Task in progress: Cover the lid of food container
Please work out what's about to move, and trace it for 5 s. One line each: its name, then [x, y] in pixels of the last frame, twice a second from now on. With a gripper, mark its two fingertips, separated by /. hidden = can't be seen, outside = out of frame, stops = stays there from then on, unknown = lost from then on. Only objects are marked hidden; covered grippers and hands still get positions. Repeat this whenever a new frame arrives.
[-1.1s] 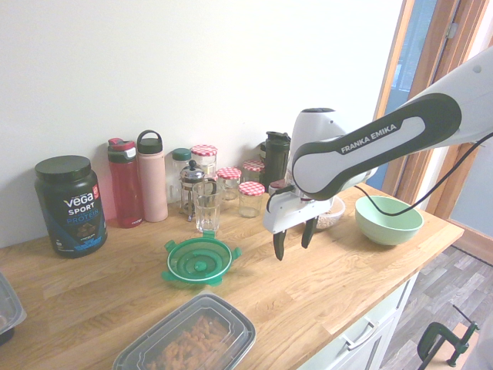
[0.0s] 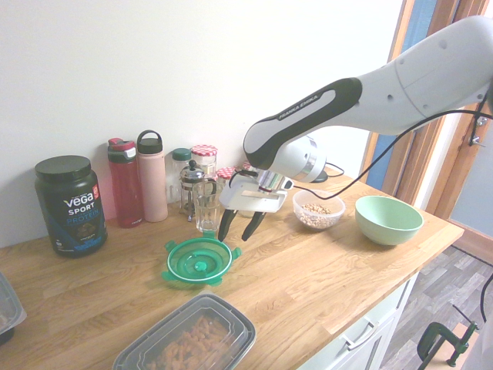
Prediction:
green plastic lid: [200, 261] [200, 261] [200, 261] [200, 261] [197, 262] [202, 258] [229, 240] [274, 199] [296, 169] [321, 153] [339, 136]
gripper: [247, 237]/[226, 238] [234, 242]/[212, 239] [223, 253]/[204, 246] [230, 253]/[211, 245] [224, 254]/[214, 249] [220, 256]/[218, 255] [243, 221]/[243, 221] [291, 162]/[291, 162] [298, 140]/[298, 140] [321, 131]/[321, 131] [337, 115]/[337, 115]

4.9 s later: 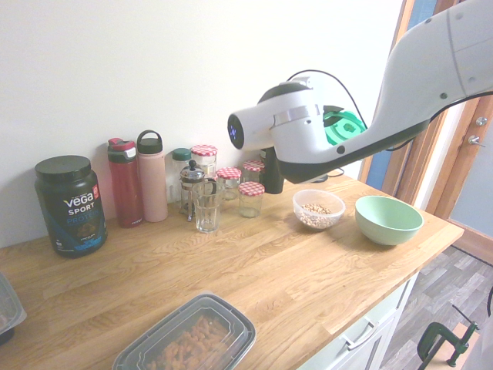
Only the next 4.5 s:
green plastic lid: [340, 133] [333, 151] [326, 166] [322, 174] [324, 179] [328, 182] [329, 185] [326, 190] [318, 202] [318, 203]
gripper: [339, 113]/[339, 113] [331, 132]/[331, 132] [321, 146]/[321, 146] [315, 155]/[315, 155] [316, 161]/[316, 161] [322, 163]/[322, 163] [322, 165]/[322, 165] [321, 170]/[321, 171] [316, 195]/[314, 211] [302, 194]/[288, 219]

